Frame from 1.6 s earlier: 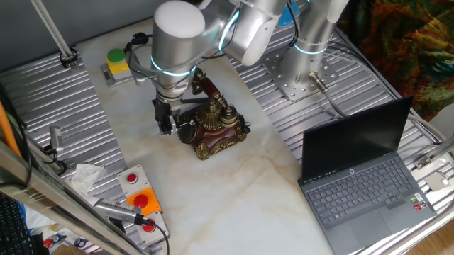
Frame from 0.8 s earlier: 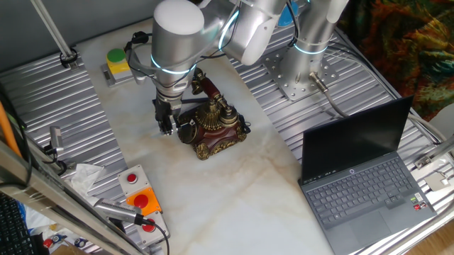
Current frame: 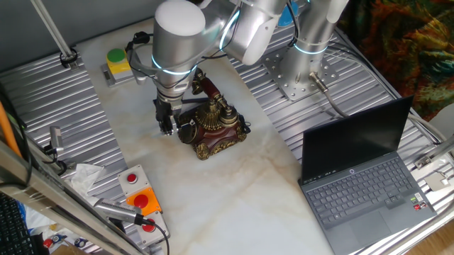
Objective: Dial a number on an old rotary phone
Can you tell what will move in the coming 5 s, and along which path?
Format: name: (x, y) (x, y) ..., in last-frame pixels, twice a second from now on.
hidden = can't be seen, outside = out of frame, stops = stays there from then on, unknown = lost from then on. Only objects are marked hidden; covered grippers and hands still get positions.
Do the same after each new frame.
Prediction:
thin translucent pen: (172, 130) (176, 127) (173, 129) (175, 130) (177, 130) (178, 130) (179, 130) (181, 130) (181, 130) (180, 130) (178, 132)

